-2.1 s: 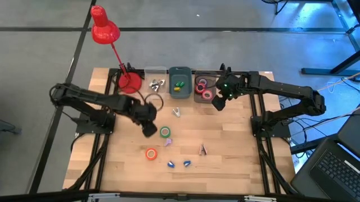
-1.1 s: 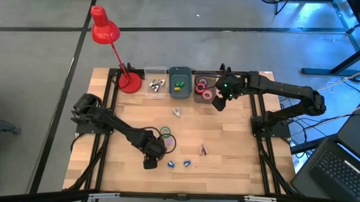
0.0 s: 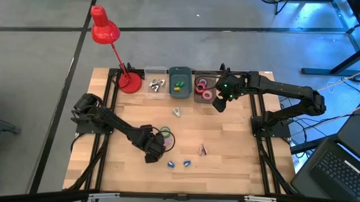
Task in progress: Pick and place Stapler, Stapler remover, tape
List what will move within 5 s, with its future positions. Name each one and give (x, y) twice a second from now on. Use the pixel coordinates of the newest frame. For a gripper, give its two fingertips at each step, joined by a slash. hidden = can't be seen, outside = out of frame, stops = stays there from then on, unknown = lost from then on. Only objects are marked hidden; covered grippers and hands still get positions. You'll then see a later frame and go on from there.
orange tape roll: hidden hidden (178, 108) (182, 91) (185, 86) (186, 84) (187, 84) (187, 85) (197, 83) (209, 80) (206, 80)
robot's left gripper: (152, 141)/(153, 147) (150, 145)/(150, 146) (170, 118)/(171, 119) (185, 81)/(186, 82) (188, 83)/(188, 84) (190, 80)/(190, 80) (190, 80)/(190, 81) (191, 81)/(191, 82) (189, 75)/(189, 81) (190, 78)/(190, 84) (190, 80)/(191, 86)
robot's right gripper: (213, 103)/(219, 95) (213, 102)/(219, 95) (208, 102)/(214, 95) (193, 105)/(195, 97) (190, 98)/(192, 89) (187, 95)/(189, 86) (184, 94)/(186, 87) (183, 91)/(184, 89) (197, 88)/(197, 87) (207, 84)/(207, 84) (205, 85)/(206, 84)

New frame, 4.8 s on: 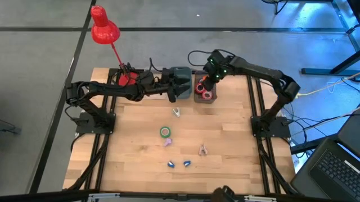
robot's left gripper: (190, 80)/(191, 86) (190, 80)/(191, 86) (191, 82)/(192, 88) (192, 86)/(192, 92) (185, 127)/(185, 133) (173, 156)/(170, 165) (176, 160)/(170, 168) (174, 161)/(169, 168) (170, 158)/(169, 160) (182, 102)/(182, 104) (179, 73)/(180, 74)
robot's right gripper: (205, 84)/(206, 84) (206, 87)/(207, 87) (205, 90)/(208, 86) (205, 82)/(210, 76) (214, 90)/(220, 82) stops

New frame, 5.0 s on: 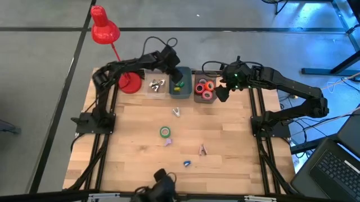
robot's left gripper: (179, 73)/(180, 74) (182, 79)/(183, 80) (182, 73)/(186, 80) (176, 87)/(181, 92) (173, 111)/(169, 118) (178, 110)/(174, 117) (178, 111)/(175, 117) (178, 111)/(174, 117) (176, 108)/(173, 113) stops

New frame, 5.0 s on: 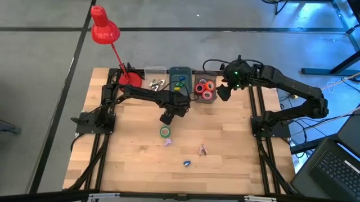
robot's left gripper: (176, 108)/(173, 113) (176, 108)/(173, 113) (174, 110)/(173, 111) (171, 84)/(171, 86) (158, 76)/(159, 77) (158, 80)/(159, 80) (153, 76)/(158, 82) (164, 99)/(167, 106) (164, 119)/(167, 129) (161, 123)/(163, 130) (160, 125)/(164, 130)
robot's right gripper: (216, 89)/(222, 81) (216, 89)/(222, 81) (216, 88)/(222, 81) (216, 88)/(222, 81) (216, 88)/(222, 81) (216, 88)/(222, 81) (216, 88)/(222, 81) (216, 90)/(222, 83) (214, 106)/(218, 96) (212, 112)/(215, 102) (212, 114)/(214, 104)

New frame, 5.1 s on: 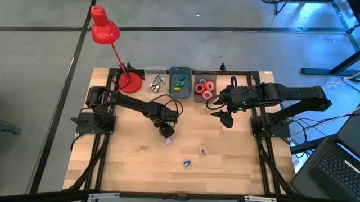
green tape roll: hidden hidden (195, 94) (196, 86) (197, 87) (197, 87) (207, 85) (219, 81) (214, 80) hidden hidden
robot's left gripper: (160, 124)/(164, 129) (165, 124)/(166, 124) (194, 92)/(195, 92) (199, 82)/(199, 82) (201, 84)/(201, 85) (202, 84)/(202, 85) (202, 84)/(202, 86) (200, 79)/(201, 85) (200, 74)/(200, 82) stops
robot's right gripper: (212, 114)/(214, 104) (212, 114)/(214, 104) (209, 112)/(211, 101) (205, 108)/(206, 97) (199, 103)/(201, 91) (194, 99)/(197, 89) (194, 93)/(195, 92) (212, 88)/(213, 86) (216, 83)/(217, 82) (207, 89)/(207, 88) (203, 94)/(203, 93)

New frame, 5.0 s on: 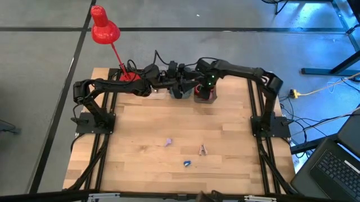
robot's left gripper: (201, 74)/(200, 82) (201, 74)/(200, 82) (201, 74)/(200, 82) (201, 96)/(198, 103) (191, 133)/(191, 141) (187, 151)/(188, 159) (191, 164)/(191, 171) (188, 162)/(189, 169) (180, 153)/(182, 161) (166, 142)/(169, 149) (167, 143)/(170, 150)
robot's right gripper: (203, 94)/(203, 93) (202, 97)/(203, 95) (201, 91)/(204, 84) (218, 94)/(221, 87) (229, 97)/(234, 91) (222, 92)/(225, 85) (222, 94)/(225, 86) (222, 94)/(224, 87) (222, 96)/(225, 89) stops

